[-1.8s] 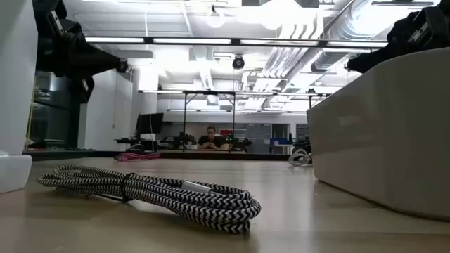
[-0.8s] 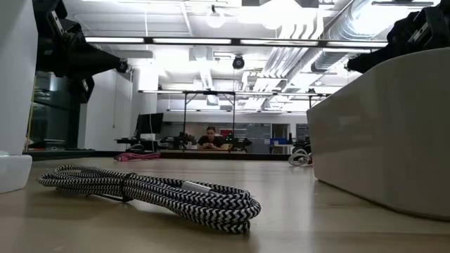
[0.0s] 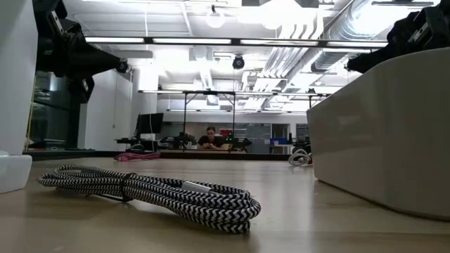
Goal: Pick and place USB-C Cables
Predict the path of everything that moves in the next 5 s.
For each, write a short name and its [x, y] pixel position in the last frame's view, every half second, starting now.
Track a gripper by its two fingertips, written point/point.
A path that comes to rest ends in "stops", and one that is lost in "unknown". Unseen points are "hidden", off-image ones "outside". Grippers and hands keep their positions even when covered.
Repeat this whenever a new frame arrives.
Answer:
robot's right gripper: [348, 65]/[348, 65] [348, 65]/[348, 65] [348, 65]/[348, 65] [348, 65]/[348, 65] [347, 38]/[347, 38] [329, 15]/[330, 29] [309, 101]/[331, 110] [301, 157]/[324, 163] [303, 160]/[326, 166] stops

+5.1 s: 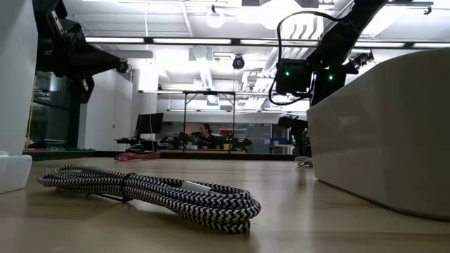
white coiled cable: [309, 160] hidden hidden hidden [277, 51] hidden hidden hidden hidden [411, 20] hidden
robot's right gripper: [305, 161]/[328, 167] [318, 165]/[326, 167] [321, 165]/[324, 166] [306, 132]/[308, 133] [272, 50]/[273, 52] outside outside outside outside outside [410, 97]/[402, 99]

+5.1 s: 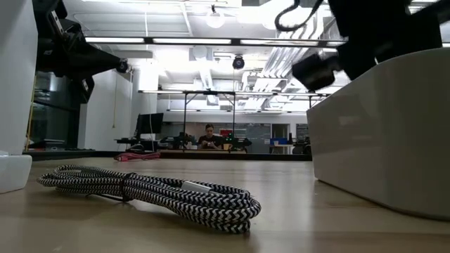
white plastic basket: [389, 134] [389, 134] [388, 129] [388, 125] [390, 127] [381, 116] [381, 120] [382, 127] [384, 135] stops
robot's right gripper: [410, 112]/[403, 114] [385, 161]/[379, 161] [377, 167]/[365, 168] [374, 167]/[359, 168] [378, 166]/[359, 167] [393, 164]/[351, 167] [402, 156]/[359, 160] [398, 77]/[359, 90] [374, 65]/[363, 79] outside/[310, 6] outside

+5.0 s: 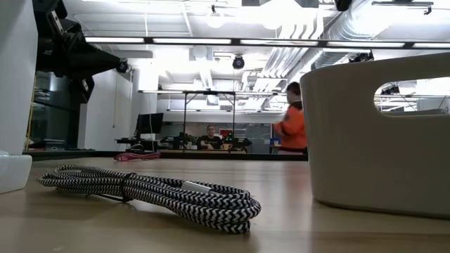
robot's left gripper: [125, 46]/[125, 46] [125, 46]/[125, 46] [125, 46]/[125, 46] [125, 46]/[125, 46] [125, 46]/[125, 46] [125, 46]/[125, 46] [125, 46]/[125, 46] [125, 46]/[125, 46] [125, 46]/[125, 46] [130, 11]/[130, 11] outside
robot's right gripper: outside outside outside outside [347, 4]/[347, 4] [340, 9]/[340, 9] outside stops

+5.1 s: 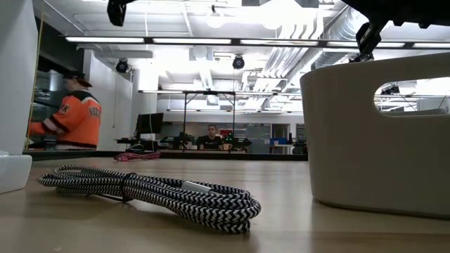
pink coiled cable: [137, 156] [137, 156] [137, 156] [137, 156] [137, 156] [137, 156] [138, 156] [138, 156] [139, 155] [143, 135] [164, 72]
robot's left gripper: outside outside [169, 27]/[172, 23] [147, 77]/[156, 73] [139, 105]/[150, 104] [132, 131]/[143, 132] [128, 145]/[139, 147] [131, 146]/[138, 147] [134, 147]/[135, 147] [143, 130]/[143, 130] [168, 60]/[168, 60]

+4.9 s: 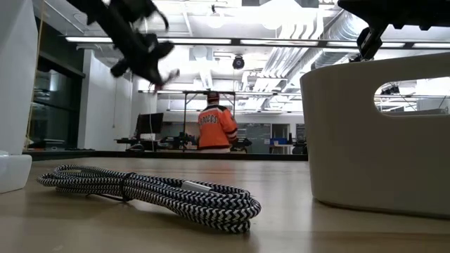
pink coiled cable: [163, 81] [167, 34] hidden hidden hidden hidden [399, 48] [402, 83] hidden hidden hidden
white plastic basket: [384, 135] [384, 135] [384, 135] [384, 135] [384, 135] [384, 135] [384, 135] [379, 133] [361, 123] [352, 125] [346, 131]
robot's left gripper: [164, 76]/[164, 76] [171, 29]/[171, 29] outside outside outside outside [390, 33]/[390, 33] [370, 80]/[370, 80] [350, 97]/[350, 97] [357, 92]/[360, 89] [361, 88]/[365, 84]
robot's right gripper: [340, 2]/[340, 2] [340, 1]/[340, 1] [340, 1]/[340, 1] [340, 1]/[340, 1] [337, 3]/[337, 3] [332, 6]/[332, 6] [332, 9]/[332, 9] [332, 8]/[332, 8] [332, 9]/[332, 9] stops

